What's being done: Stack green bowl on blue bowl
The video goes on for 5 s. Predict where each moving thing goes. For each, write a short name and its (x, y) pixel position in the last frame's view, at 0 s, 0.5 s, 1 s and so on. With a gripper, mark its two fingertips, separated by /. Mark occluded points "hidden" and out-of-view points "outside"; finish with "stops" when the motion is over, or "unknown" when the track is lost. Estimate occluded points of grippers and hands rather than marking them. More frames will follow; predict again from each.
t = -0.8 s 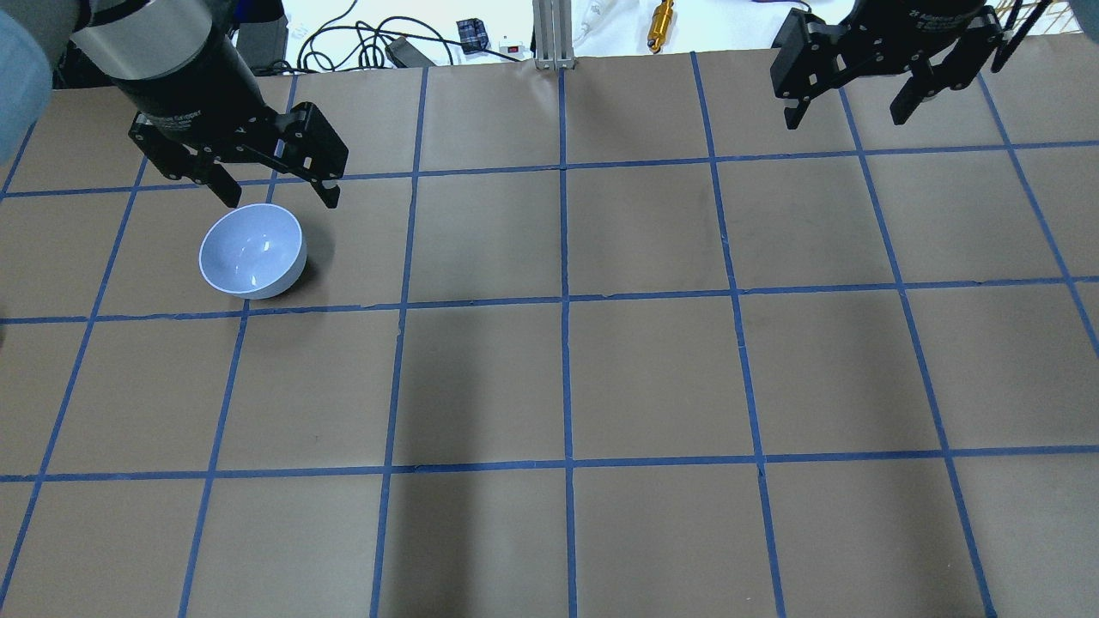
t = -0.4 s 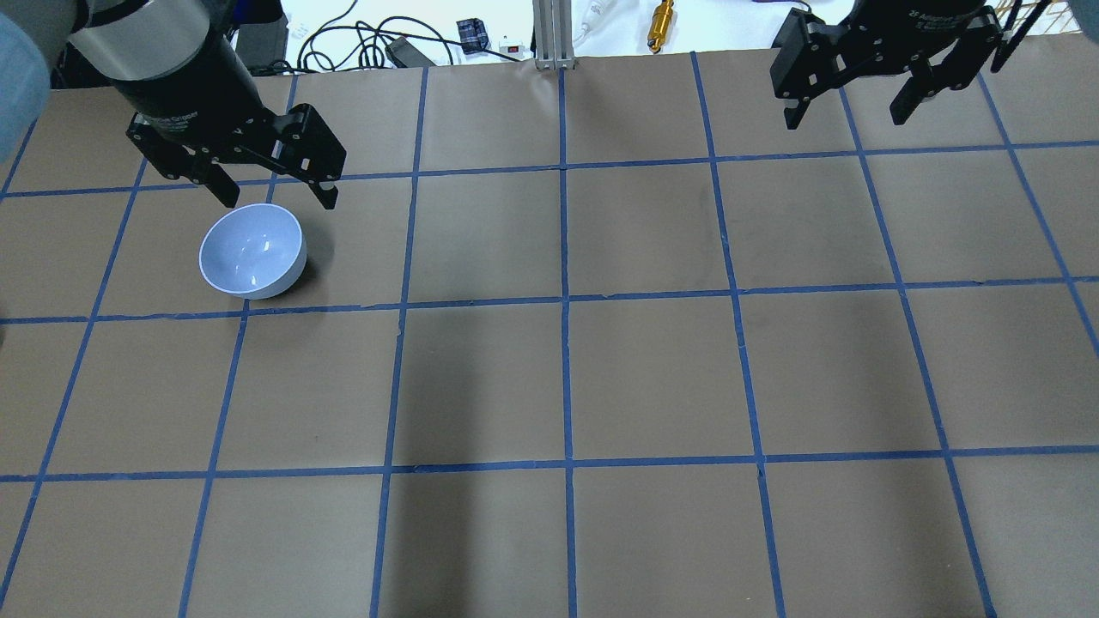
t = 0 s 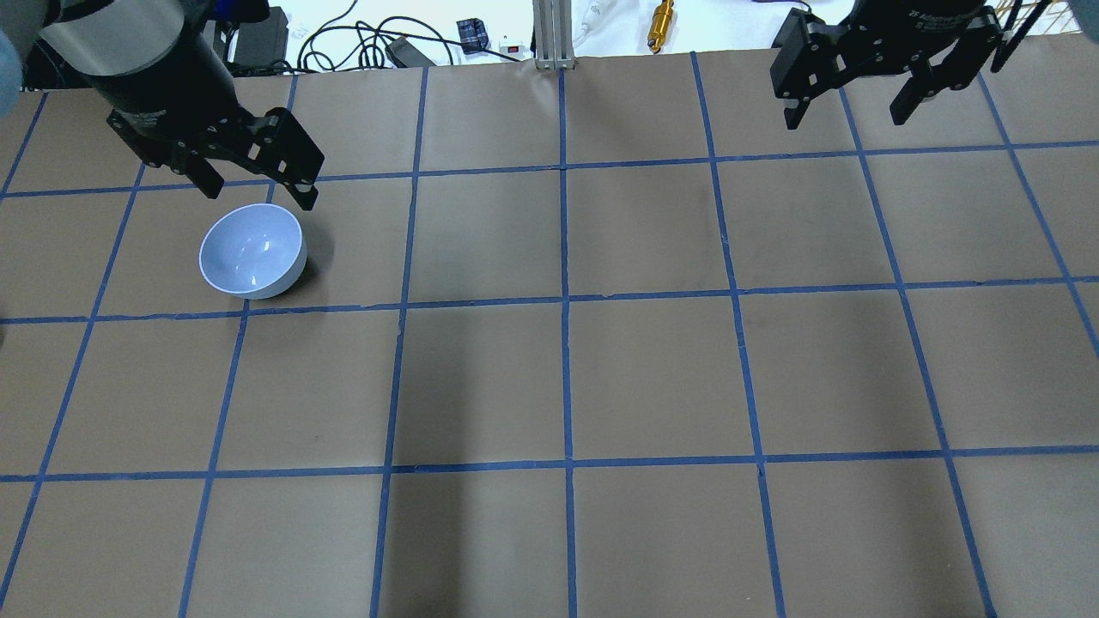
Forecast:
robot's left gripper: (219, 193)/(304, 203) (75, 193)/(141, 218) outside outside outside outside outside outside outside outside (6, 251)/(4, 255)

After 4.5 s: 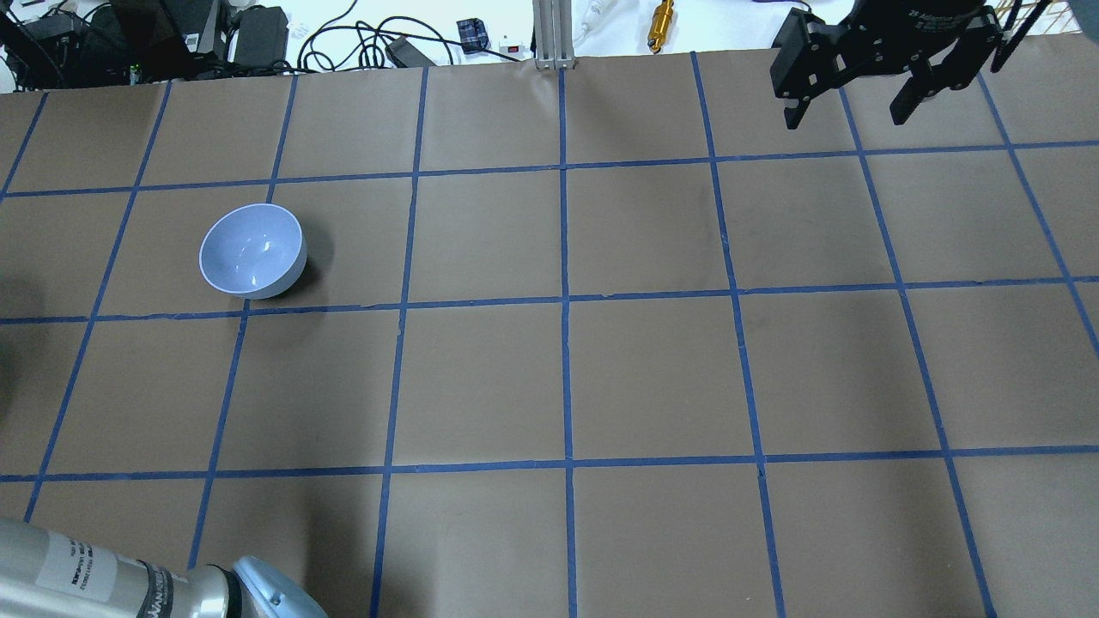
green bowl: hidden hidden hidden (223, 199) (241, 230) (242, 238) (246, 247) stops
robot's left gripper: outside (6, 251)/(4, 255) (140, 235)/(139, 239) (230, 256)/(230, 260) (249, 285)/(249, 288) (249, 287)/(249, 292) (217, 237)/(219, 284) (152, 188)/(172, 244) (132, 186)/(190, 222) (246, 216)/(330, 228) (275, 220)/(365, 223)

